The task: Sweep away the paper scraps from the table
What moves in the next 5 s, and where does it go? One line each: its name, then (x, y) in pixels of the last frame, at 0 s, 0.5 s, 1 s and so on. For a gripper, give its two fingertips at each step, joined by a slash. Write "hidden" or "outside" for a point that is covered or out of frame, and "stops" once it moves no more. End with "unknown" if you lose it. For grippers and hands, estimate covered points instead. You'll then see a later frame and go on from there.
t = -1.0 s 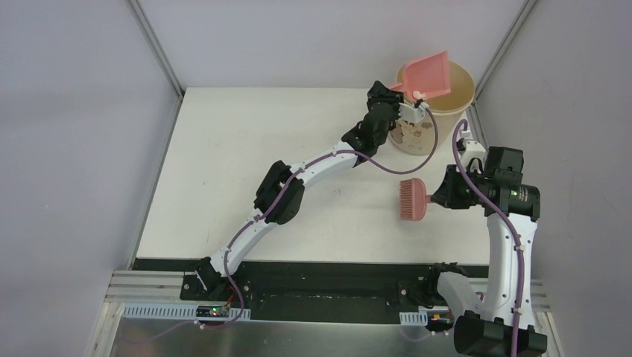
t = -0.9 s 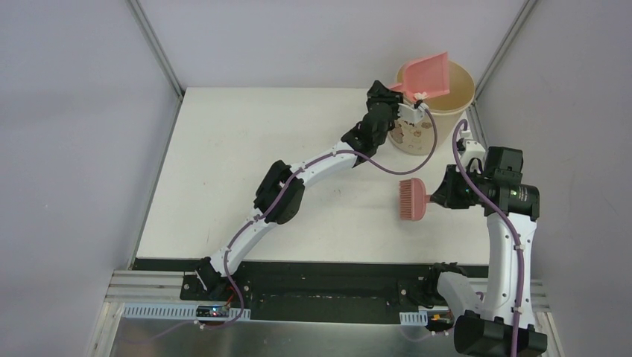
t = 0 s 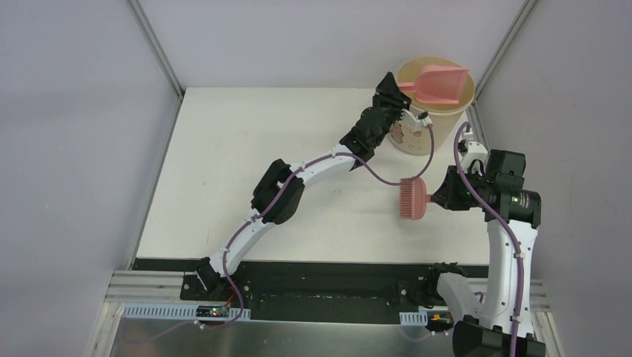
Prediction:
pink dustpan: (436, 85) (418, 65) (394, 45) (340, 83) (312, 160) (321, 197) (324, 204) (322, 204) stops
pink hand brush: (418, 198) (417, 198) (417, 198) (413, 197) (402, 198) (364, 220) (356, 237) stops
robot's left gripper: (389, 73)/(389, 78) (379, 69)/(381, 74) (349, 74)/(354, 79) (305, 121)/(311, 126) (282, 194)/(289, 198) (290, 229)/(296, 233) (296, 228)/(302, 232) (296, 218)/(308, 225) (284, 186)/(305, 202) (276, 179)/(302, 196) (272, 176)/(299, 191)
robot's right gripper: (434, 198)/(435, 198) (434, 198)/(435, 198) (433, 198)/(434, 198) (430, 197)/(431, 197) (422, 196)/(423, 196) (386, 206)/(387, 206) (375, 217)/(375, 217) (376, 211)/(383, 212) (386, 198)/(409, 192) (411, 183)/(438, 187) (418, 178)/(445, 185)

